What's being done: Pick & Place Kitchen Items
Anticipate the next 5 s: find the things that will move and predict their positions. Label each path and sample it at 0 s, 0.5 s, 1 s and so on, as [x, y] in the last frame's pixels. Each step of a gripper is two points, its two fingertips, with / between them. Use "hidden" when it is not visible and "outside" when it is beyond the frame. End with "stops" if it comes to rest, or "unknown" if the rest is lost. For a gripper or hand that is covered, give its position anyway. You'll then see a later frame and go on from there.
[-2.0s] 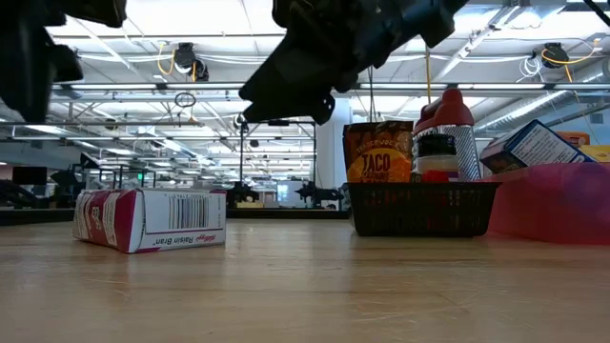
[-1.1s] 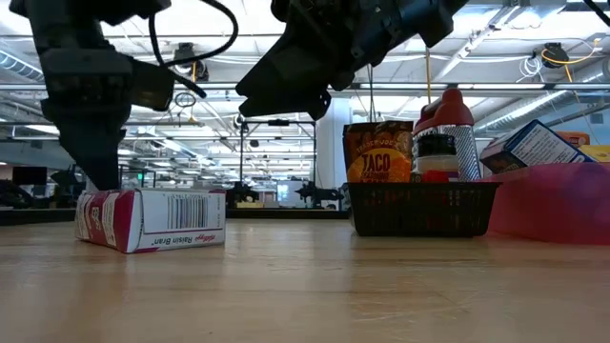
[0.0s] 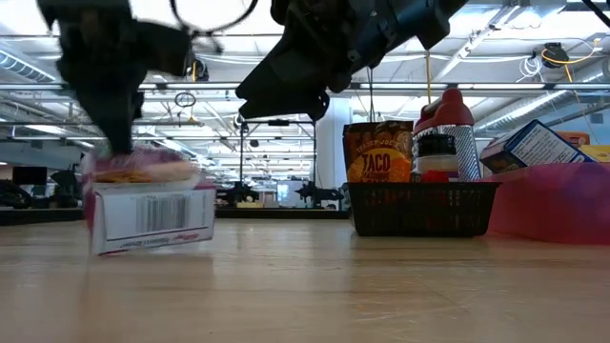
purple Raisin Bran cereal box: [148, 200] [190, 140] [206, 130] [223, 119] [226, 121] [228, 125] [280, 89] [344, 63] [437, 81] [465, 107] [484, 130]
robot's left gripper: [121, 159]/[121, 159] [166, 94]/[166, 94] [180, 86]/[180, 86] [197, 76]/[197, 76] [203, 72]/[203, 72] [199, 82]/[199, 82] [191, 34]/[191, 34] [187, 34]/[187, 34] [184, 52]/[184, 52] [189, 56]/[189, 56] [189, 56]/[189, 56]
robot's right gripper: [233, 90]/[237, 107] [224, 82]/[232, 102] [218, 69]/[230, 99] [210, 73]/[223, 106] [215, 93]/[223, 111] [219, 103]/[220, 106] [240, 84]/[241, 86] [338, 38]/[339, 40] [433, 59]/[434, 60] [460, 94]/[462, 95] [482, 114]/[483, 114]

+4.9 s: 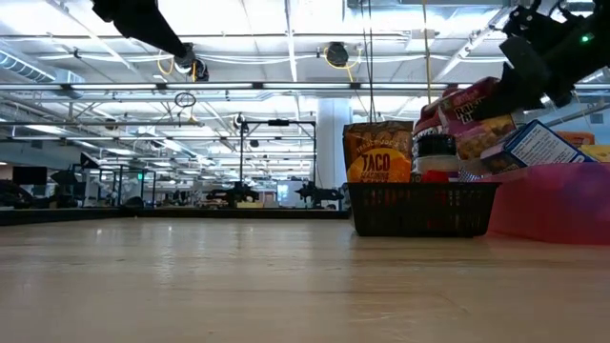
purple Raisin Bran cereal box: [479, 127] [502, 141] [503, 154] [501, 163] [504, 168] [507, 167] [507, 167] [511, 171] [518, 177] stops
orange food box: [574, 154] [586, 156] stops
robot's left gripper: [189, 56]/[189, 55] [189, 56]/[189, 56] [192, 52]/[192, 52] [194, 49]/[194, 49] [195, 48]/[195, 48] [195, 48]/[195, 48] [195, 48]/[195, 48] [195, 48]/[195, 48] [195, 48]/[195, 48] [194, 49]/[194, 49] [187, 72]/[187, 72]
robot's right gripper: [476, 111]/[477, 111] [502, 126]/[503, 127] [501, 144]/[504, 145] [493, 143]/[502, 145] [490, 136]/[499, 141] [487, 118]/[494, 125] [478, 84]/[480, 100] [496, 130]/[501, 139] [494, 114]/[495, 127] [489, 90]/[489, 100] [487, 19]/[476, 36]

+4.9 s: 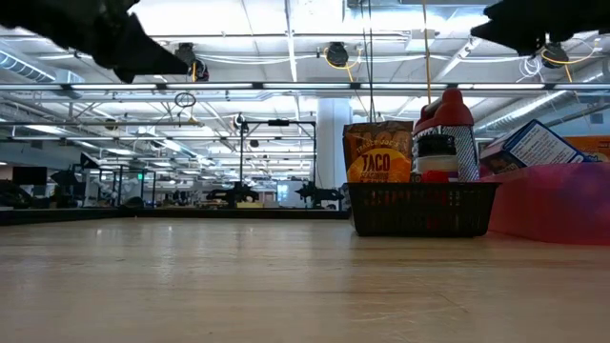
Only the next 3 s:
robot's left gripper: [192, 68]/[192, 68] [178, 100]/[178, 100] [182, 105]/[182, 105] stops
robot's right gripper: [487, 7]/[476, 26] [492, 66]/[479, 78] [515, 65]/[480, 78] [504, 62]/[475, 91] [522, 30]/[487, 63] [525, 13]/[488, 49] [525, 13]/[487, 49]

